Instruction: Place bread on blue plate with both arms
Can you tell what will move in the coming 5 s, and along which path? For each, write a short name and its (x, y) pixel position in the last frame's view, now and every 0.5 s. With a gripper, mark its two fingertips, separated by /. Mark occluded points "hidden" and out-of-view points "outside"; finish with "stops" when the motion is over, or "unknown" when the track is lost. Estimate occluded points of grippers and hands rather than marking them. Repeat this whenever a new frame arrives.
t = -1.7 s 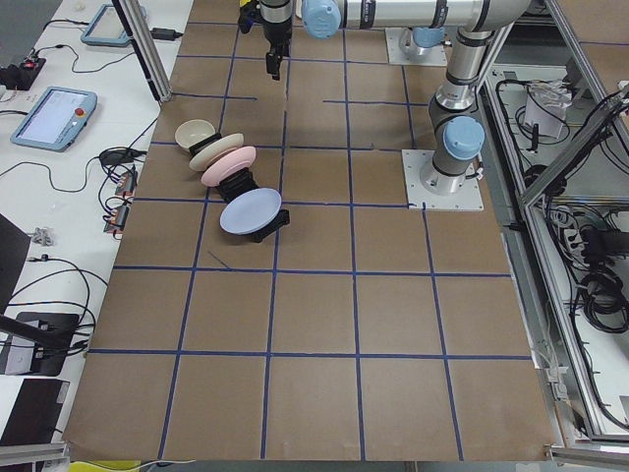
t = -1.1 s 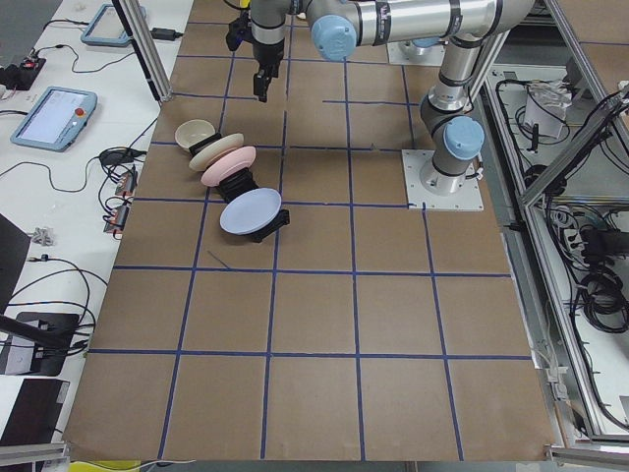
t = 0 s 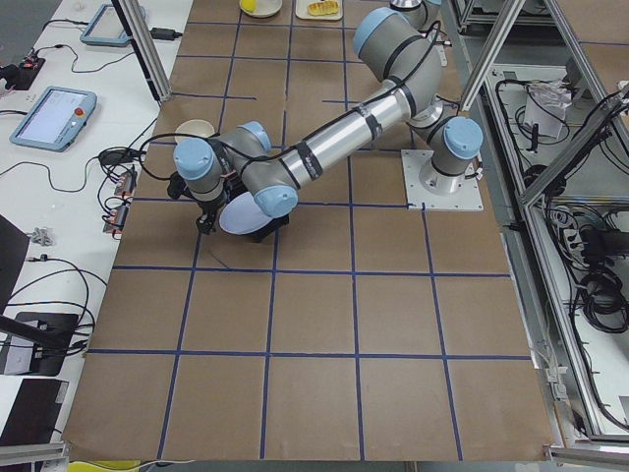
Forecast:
blue plate: (251, 210) (251, 210) (251, 210) (251, 210) hidden hidden hidden (261, 117) (266, 104) (272, 89) (278, 74)
left gripper: (205, 234)/(201, 227) (208, 241)/(203, 235) (210, 249)/(205, 242) (223, 255)/(218, 248) (225, 251)/(222, 245) (224, 244)/(223, 239) (233, 208)/(232, 204) (248, 152)/(247, 149) (261, 127)/(260, 123) (274, 106)/(272, 102) (286, 85)/(285, 81)

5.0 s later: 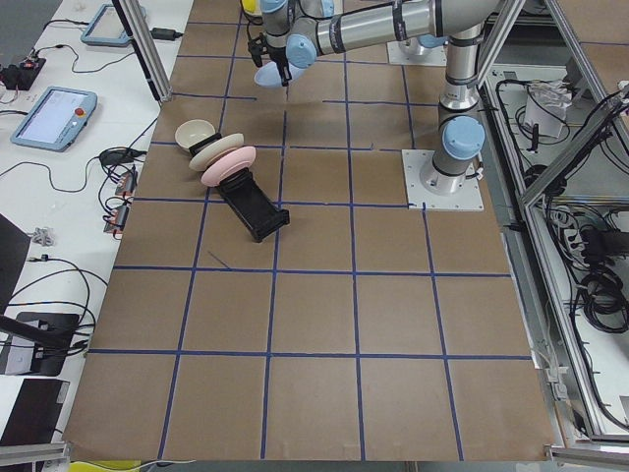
blue plate: (278, 74) (287, 84) (296, 93) stops
left gripper: (286, 85)/(285, 81) (286, 89)/(285, 85) (285, 93)/(285, 89) (286, 93)/(284, 88) (288, 93)/(285, 87) (291, 91)/(289, 85) (295, 88)/(293, 83) (299, 83)/(297, 78) (303, 81)/(301, 76) (303, 85)/(301, 80) (304, 88)/(302, 84)
right gripper: outside outside outside outside (288, 77)/(286, 69) (279, 69)/(277, 60) (271, 60)/(268, 51) outside outside outside outside

